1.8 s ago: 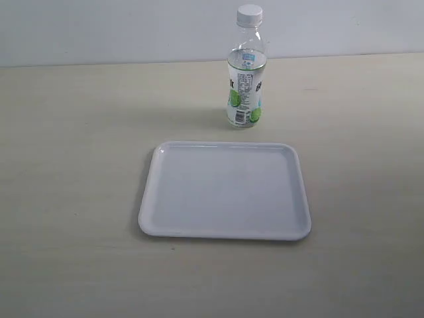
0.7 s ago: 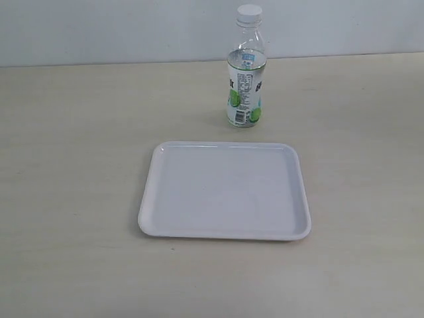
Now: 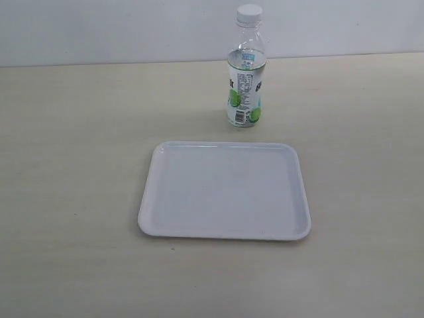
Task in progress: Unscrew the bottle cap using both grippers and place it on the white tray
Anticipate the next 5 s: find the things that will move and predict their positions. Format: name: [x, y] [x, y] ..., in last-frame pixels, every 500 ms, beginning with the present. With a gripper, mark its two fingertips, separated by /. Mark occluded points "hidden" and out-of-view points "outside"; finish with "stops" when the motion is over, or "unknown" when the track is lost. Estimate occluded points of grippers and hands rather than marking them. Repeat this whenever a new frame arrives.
clear plastic bottle with lime label: [246, 73] [246, 73] [246, 73] [246, 73] [246, 73] [246, 73] [247, 73] [247, 74] [240, 78] [240, 81] [244, 85]
white bottle cap: [249, 15] [249, 15] [249, 15] [249, 15] [249, 15] [249, 15] [250, 15] [252, 16] [248, 22] [250, 27] [256, 31]
robot's left gripper: outside [159, 61]/[160, 61] [204, 85]/[232, 110] [207, 76]/[241, 99] [227, 78]/[263, 99] [236, 79]/[272, 99] [240, 87]/[264, 101] [241, 87]/[264, 103] [230, 89]/[250, 108] [235, 94]/[253, 117] [236, 95]/[253, 118]

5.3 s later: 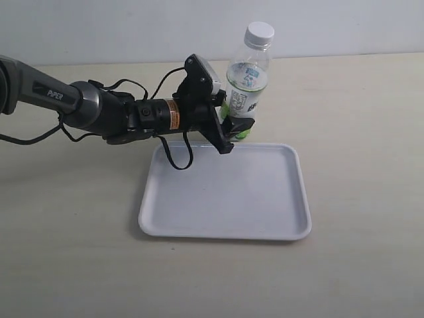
white bottle cap: [259, 33] [258, 33] [258, 34] [259, 36] [260, 38] [261, 39] [261, 39] [259, 39] [256, 38] [252, 37] [250, 37]
robot's right gripper: outside outside outside outside [243, 29]/[282, 19] [248, 43]/[285, 32] [239, 48]/[274, 37] [245, 49]/[271, 41] [247, 50]/[266, 34] [251, 53]/[260, 30] [254, 53]/[246, 25]

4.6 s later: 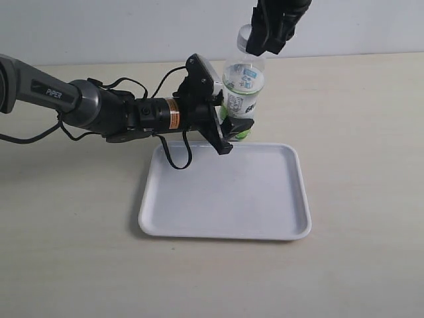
robot's right gripper: [252, 53]/[258, 29] [254, 52]/[244, 25] [257, 51]/[241, 25] [256, 53]/[242, 22] [236, 54]/[261, 25] [232, 40]/[275, 36] [235, 39]/[276, 34] [233, 36]/[270, 27] [239, 40]/[264, 30] [240, 40]/[262, 26] [249, 30]/[250, 24]

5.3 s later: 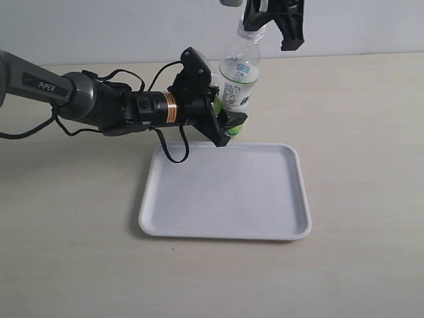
clear plastic bottle with lime label: [238, 81] [241, 83] [242, 83] [242, 83] [242, 83] [242, 83] [241, 83] [239, 82] [237, 81] [232, 79] [223, 73]
white bottle cap: [251, 27] [255, 30] [256, 30] [256, 30] [256, 31] [256, 31] [255, 31] [249, 28] [237, 22] [222, 17] hidden
robot's left gripper: [232, 96]/[249, 118] [232, 96]/[249, 119] [232, 96]/[249, 119] [232, 96]/[249, 119] [232, 96]/[249, 119] [232, 96]/[249, 119] [233, 96]/[249, 119] [233, 95]/[249, 119] [232, 95]/[249, 118] [231, 93]/[249, 115] [218, 89]/[239, 104]
robot's right gripper: [249, 29]/[249, 29] [237, 23]/outside [246, 35]/[278, 15] [241, 35]/[265, 20] [238, 37]/[266, 20] [238, 38]/[267, 22] [243, 42]/[266, 27] [246, 45]/[257, 21] [250, 38]/[237, 10] outside [287, 27]/[314, 11]

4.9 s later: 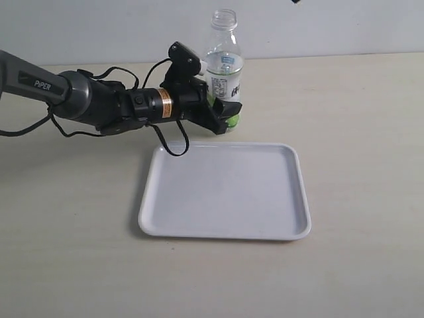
robot's left gripper: [222, 90]/[242, 107] [220, 89]/[241, 103] [221, 89]/[241, 104] [223, 92]/[242, 108] [223, 92]/[242, 108] [223, 92]/[242, 108] [223, 92]/[242, 107] [223, 92]/[242, 108] [221, 89]/[249, 115] [196, 85]/[222, 107] [172, 86]/[172, 86]
robot's right gripper: outside [274, 141]/[298, 130] [256, 179]/[279, 169] [246, 202]/[266, 192] [249, 204]/[268, 192] [242, 209]/[273, 189] [251, 179]/[283, 157] [304, 157]/[343, 137] [305, 154]/[344, 134] [306, 153]/[345, 133] [307, 150]/[346, 131]

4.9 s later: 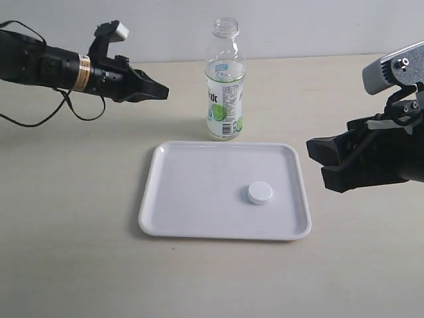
robot's left gripper: [171, 96]/[171, 96] [175, 144]/[175, 144] [159, 112]/[159, 112] [159, 113]/[159, 113] [136, 81]/[136, 81] outside outside outside outside outside outside

